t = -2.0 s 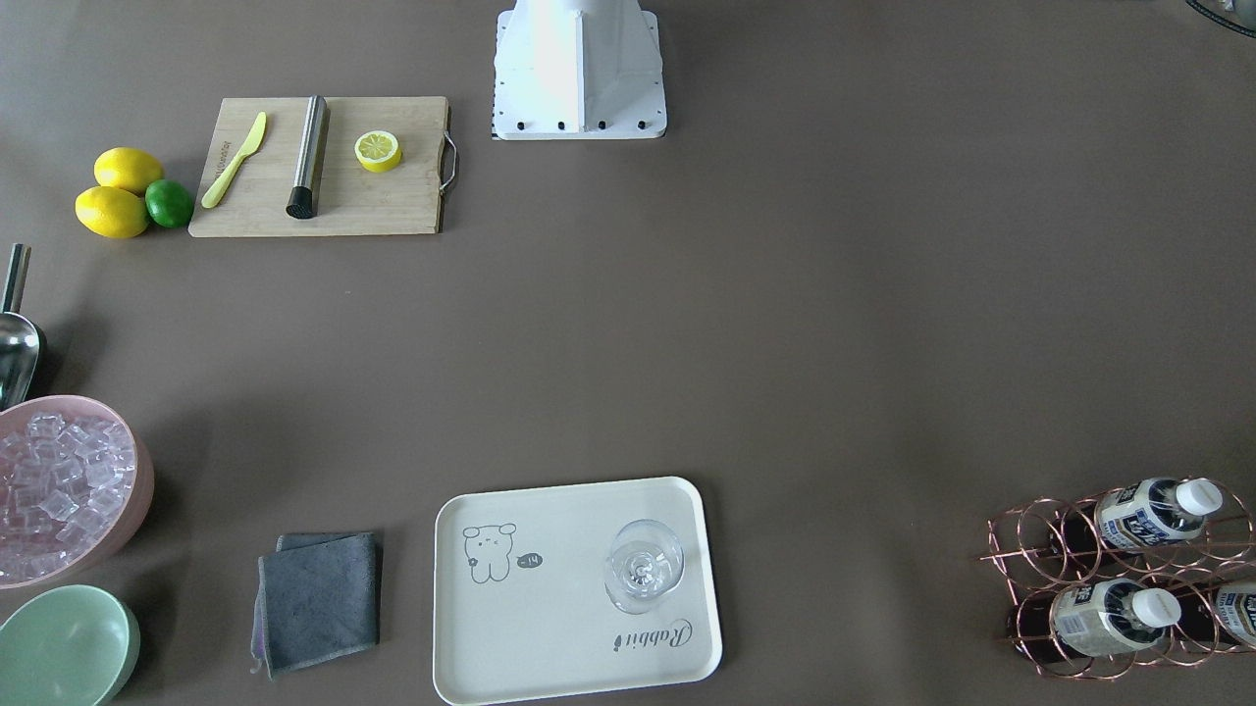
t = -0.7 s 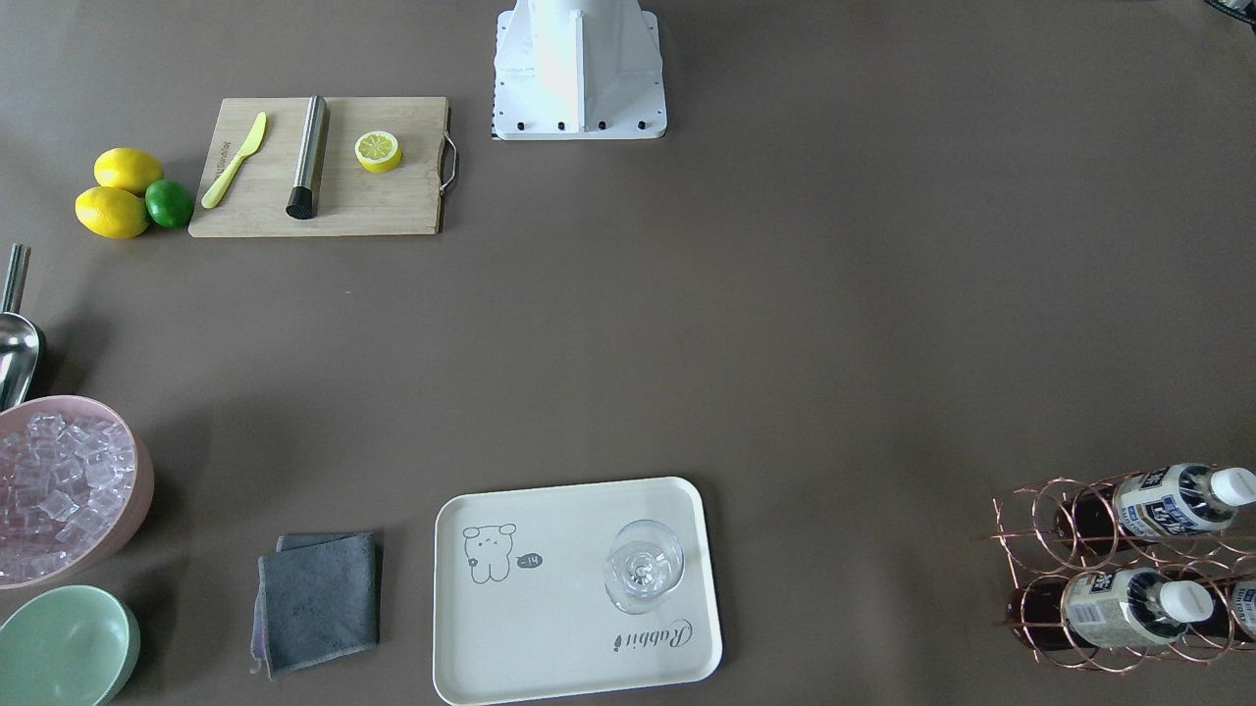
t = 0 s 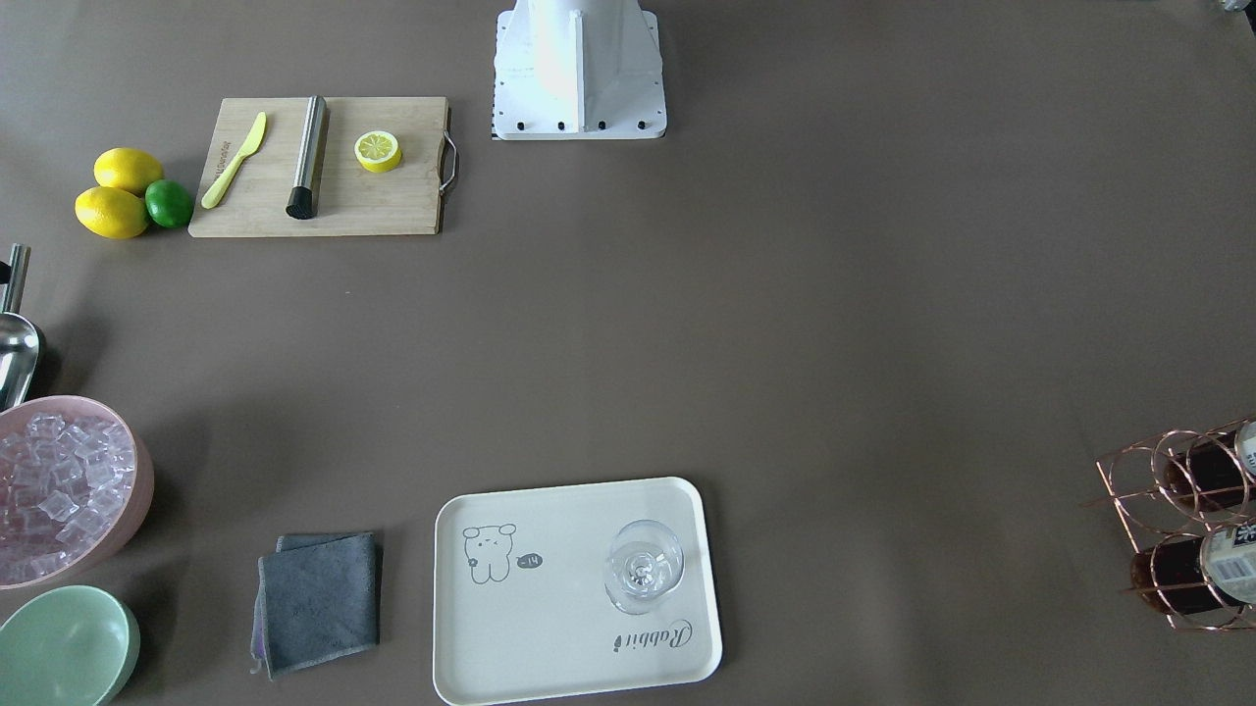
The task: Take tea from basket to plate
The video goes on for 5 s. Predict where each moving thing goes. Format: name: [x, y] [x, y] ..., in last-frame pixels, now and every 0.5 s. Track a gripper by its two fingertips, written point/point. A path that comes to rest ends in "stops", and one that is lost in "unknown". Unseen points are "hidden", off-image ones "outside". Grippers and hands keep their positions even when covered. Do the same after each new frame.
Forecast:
copper wire basket: [1221, 522] [1156, 412] [1047, 333] [935, 259] [790, 259] [731, 264] [672, 270] [616, 274] [594, 267] [577, 261] [578, 261]
tea bottle with white cap: [1217, 569] [1134, 450] [1001, 366] [867, 289] [724, 292] [663, 300] [602, 307] [544, 313] [523, 300] [506, 290] [507, 290]
tea bottle with white cap: [1236, 463] [1162, 352] [1050, 271] [935, 197] [792, 216] [731, 224] [670, 232] [613, 238] [593, 229] [577, 222] [577, 222]
tea bottle with white cap: hidden hidden hidden [1033, 288] [879, 288] [816, 294] [754, 299] [695, 303] [673, 294] [656, 286] [656, 286]
robot's left gripper: outside outside outside [1042, 150]/[1030, 132] [873, 154]/[865, 134] [728, 198]/[723, 179] [632, 194]/[629, 174] [601, 182]/[598, 163] stops
robot's right gripper: [23, 275]/outside [69, 286]/outside [99, 290]/[14, 302] [144, 294]/[62, 301] [172, 298]/[91, 305] [178, 295]/[98, 302] [181, 292]/[101, 299] [181, 289]/[102, 296] [182, 287]/[105, 294] [189, 284]/[113, 290] [285, 273]/[215, 263]

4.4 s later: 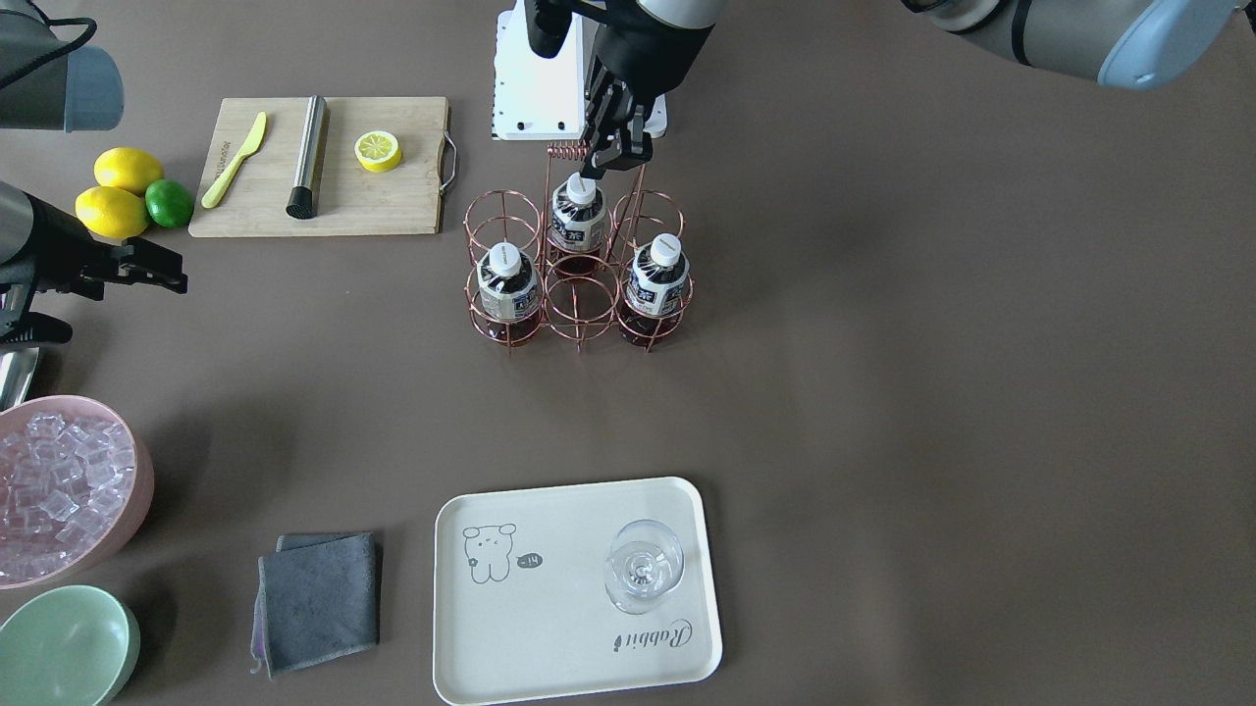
tea bottle with white cap: [506, 290] [507, 290] [508, 290] [508, 290] [508, 290] [508, 292] [507, 295] [506, 298] [497, 298] [485, 298] [483, 360]
robot's right gripper: [184, 286]/[107, 293] [255, 278]/[184, 271] [413, 254]/[344, 232] [504, 264]/[431, 238] [536, 256]/[467, 230] [538, 254]/[477, 231] [534, 251]/[491, 235] [529, 258]/[502, 249] [512, 254]/[485, 245] [498, 220]/[469, 208] [482, 277]/[453, 260]

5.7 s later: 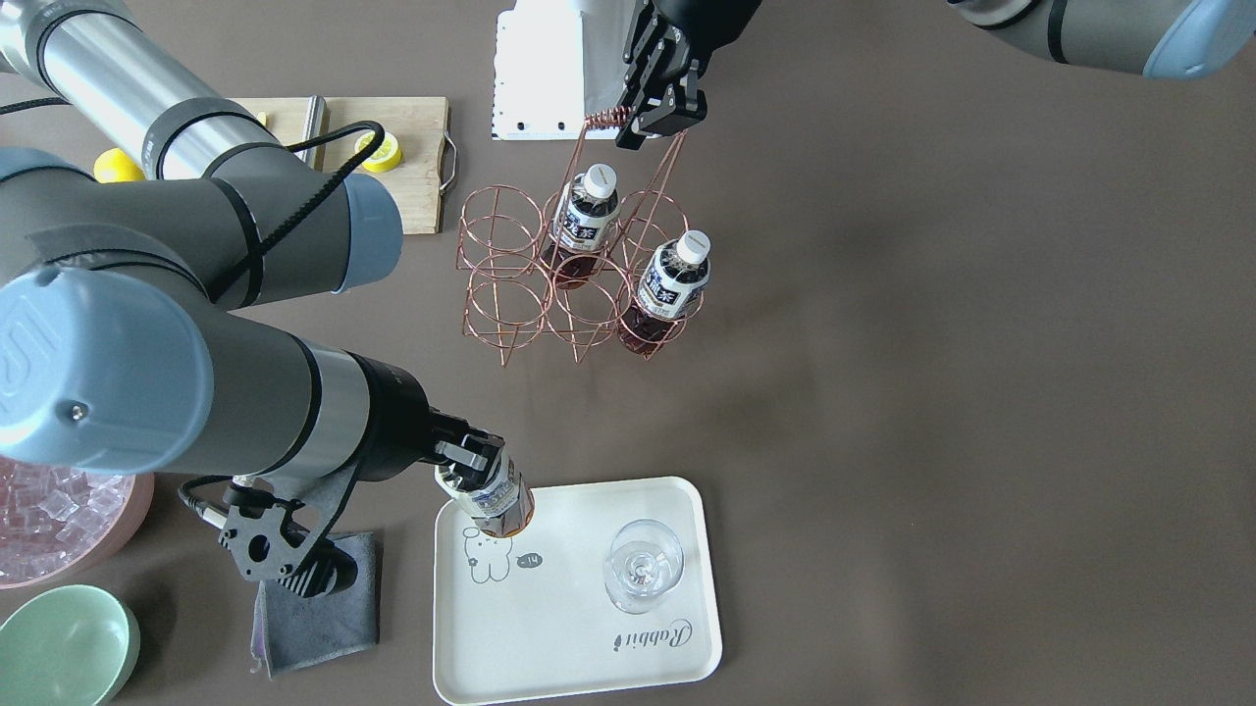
copper wire basket: [579, 263] [685, 288] [797, 318] [938, 375] [1079, 432] [1137, 496] [1166, 561] [1165, 595] [1162, 617] stops
tea bottle with white cap: [489, 488] [495, 524] [501, 555] stops
tea bottle with white cap: [583, 225] [686, 244] [795, 268] [939, 320] [1084, 373] [1151, 440] [1192, 511] [1191, 551] [1185, 577] [1182, 572] [1178, 565]
tea bottle with white cap: [665, 292] [783, 306] [904, 326] [1043, 383] [1181, 440] [1231, 519] [1250, 606] [1248, 652] [1244, 681] [1242, 673] [1239, 664]
robot's left gripper: [618, 157]/[615, 139] [719, 158]/[711, 139] [897, 172]/[882, 151] [1100, 222]/[1077, 202] outside outside outside outside outside outside outside
robot's right gripper: [490, 430]/[460, 414] [504, 495]/[471, 485] [512, 506]/[478, 500] [516, 506]/[483, 501] [525, 505]/[479, 499] [539, 461]/[469, 456] [466, 335]/[388, 340] [245, 236]/[158, 253] [40, 219]/outside outside outside

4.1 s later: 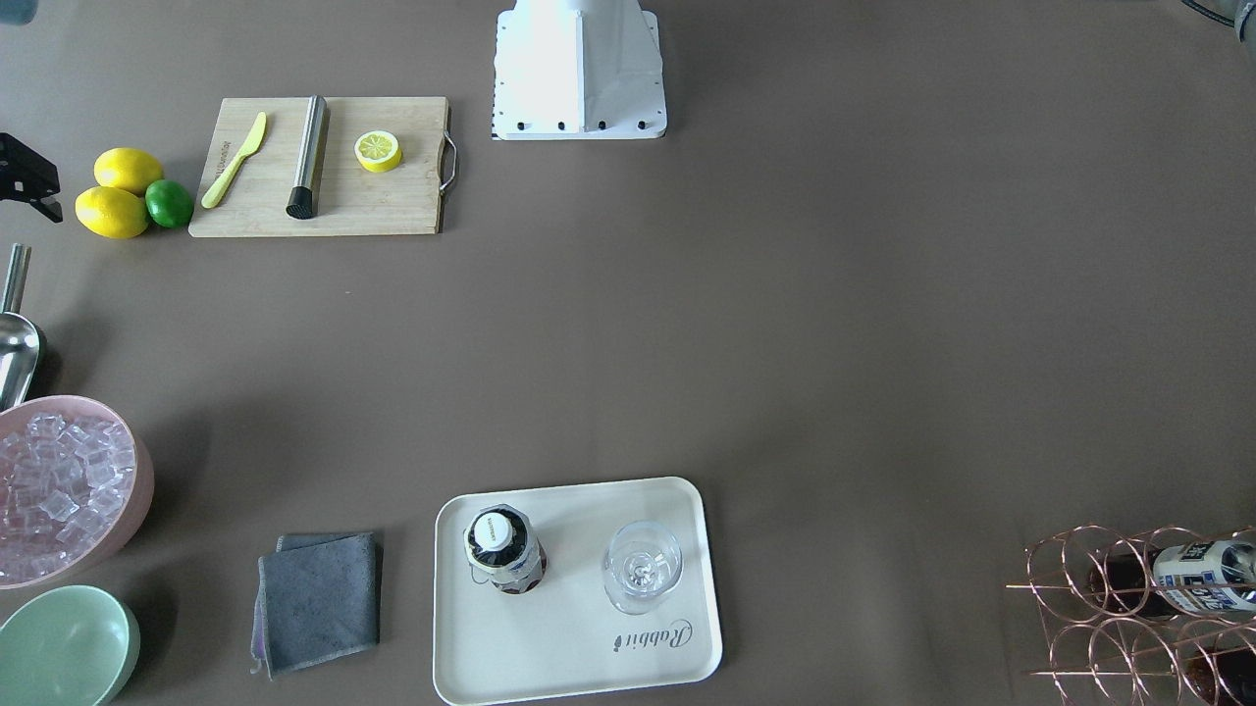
copper wire basket: [1162, 618] [1160, 614] [1158, 609] [1158, 602] [1154, 600] [1148, 591] stops
tea bottle with white cap: [1185, 577] [1181, 570] [1178, 564] [1179, 556] [1176, 557] [1171, 550] stops
tea bottle with white cap: [1244, 681] [1241, 671] [1238, 661] [1240, 649] [1237, 649] [1230, 642] stops
robot's right gripper: [1, 226]/outside outside outside outside outside outside stops

